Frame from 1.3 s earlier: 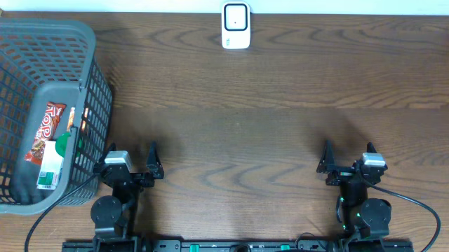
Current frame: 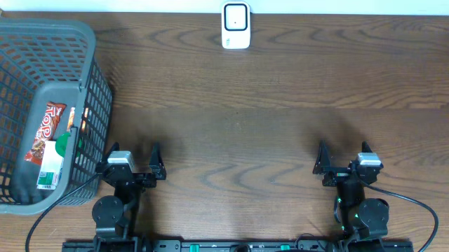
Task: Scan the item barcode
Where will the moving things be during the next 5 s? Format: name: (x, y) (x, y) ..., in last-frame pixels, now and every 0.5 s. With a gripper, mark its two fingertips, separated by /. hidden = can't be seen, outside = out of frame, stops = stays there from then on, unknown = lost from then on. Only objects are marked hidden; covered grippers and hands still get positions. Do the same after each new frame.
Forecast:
robot's left gripper: (120, 145)/(156, 143) (120, 145)/(156, 143) (141, 148)/(175, 157) (129, 116)/(172, 135) (70, 103)/(125, 101) (1, 124)/(31, 81) (27, 138)/(48, 100) (54, 156)/(73, 123) (57, 162)/(76, 131) (65, 166)/(81, 136) (71, 162)/(82, 141)

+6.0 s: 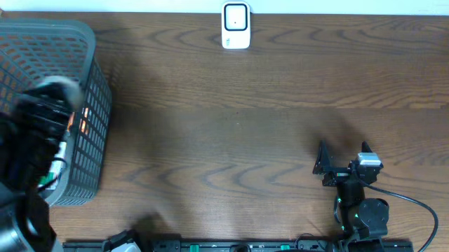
green-lidded white jar: (60, 94) (109, 107) (157, 119) (206, 132) stops
robot's left gripper: (56, 114)/(65, 87) (161, 115)/(180, 99) (194, 124)/(216, 129) (197, 127)/(215, 137) (191, 131)/(218, 146) (149, 77)/(194, 87) (1, 136)/(18, 92) (53, 129)/(64, 97) (76, 130)/(85, 101) (77, 133)/(85, 104) (80, 128)/(83, 117)

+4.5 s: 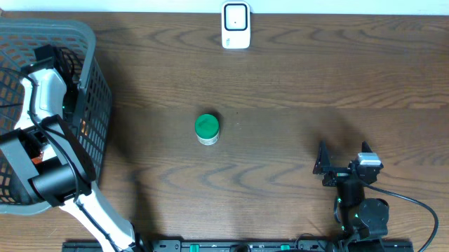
small orange packet: (78, 120) (78, 120) hidden (178, 92) hidden hidden (247, 139) stops
robot's left gripper: (77, 133)/(85, 104) (80, 128)/(83, 117) (48, 109)/(49, 99) (117, 101)/(123, 92) (226, 116)/(237, 114) (232, 136)/(241, 135) (232, 132)/(252, 130) (239, 120)/(253, 118) (243, 130)/(244, 130) (240, 138)/(241, 138) (240, 139)/(241, 139)

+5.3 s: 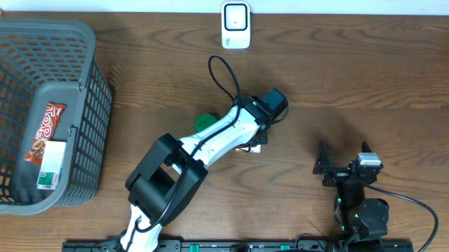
red candy bar: (45, 133) (45, 133) (45, 133) (45, 133) (45, 133) (45, 133) (45, 133) (59, 114) (74, 93) (121, 89) (233, 118)
white and green box: (51, 165) (51, 165) (51, 165) (51, 165) (51, 165) (51, 165) (51, 165) (56, 167) (62, 169) (65, 170) (65, 170)
robot's left gripper: (242, 141)/(243, 141) (221, 103)/(252, 101) (12, 131)/(38, 89) (15, 148)/(31, 109) (25, 130)/(54, 107) (36, 130)/(69, 118) (43, 121)/(61, 115) (48, 120)/(55, 117) outside (144, 72)/(147, 71) (259, 105)/(261, 104)

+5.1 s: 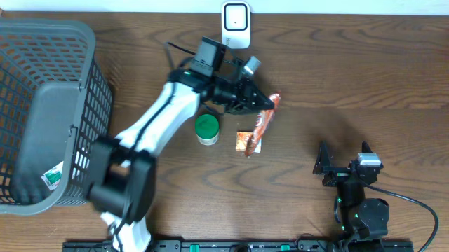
red candy bar: (262, 125) (272, 137) (276, 147) (276, 154) stops
robot's left gripper: (272, 108)/(273, 107) (287, 119)/(288, 118) (284, 133)/(293, 126) (278, 125)/(291, 116) (228, 114)/(258, 113) (58, 88)/(95, 60) (21, 154)/(26, 108) (57, 185)/(46, 154) (67, 186)/(53, 158) (73, 184)/(59, 157) (71, 176)/(60, 155)

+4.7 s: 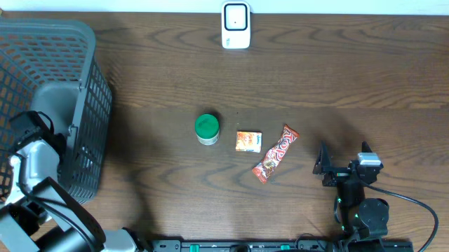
white and green box: (65, 169) (69, 157) (69, 155) (69, 155) (69, 155) (69, 155) (70, 152) (71, 150) stops
robot's left gripper: (73, 181)/(59, 154) (70, 173)/(62, 155) (37, 146)/(31, 123) (35, 158)/(29, 121) (60, 166)/(58, 133) (69, 166)/(68, 134) (70, 163)/(71, 144) (54, 145)/(57, 125) (25, 144)/(32, 105) (62, 155)/(77, 126) (71, 166)/(84, 137)

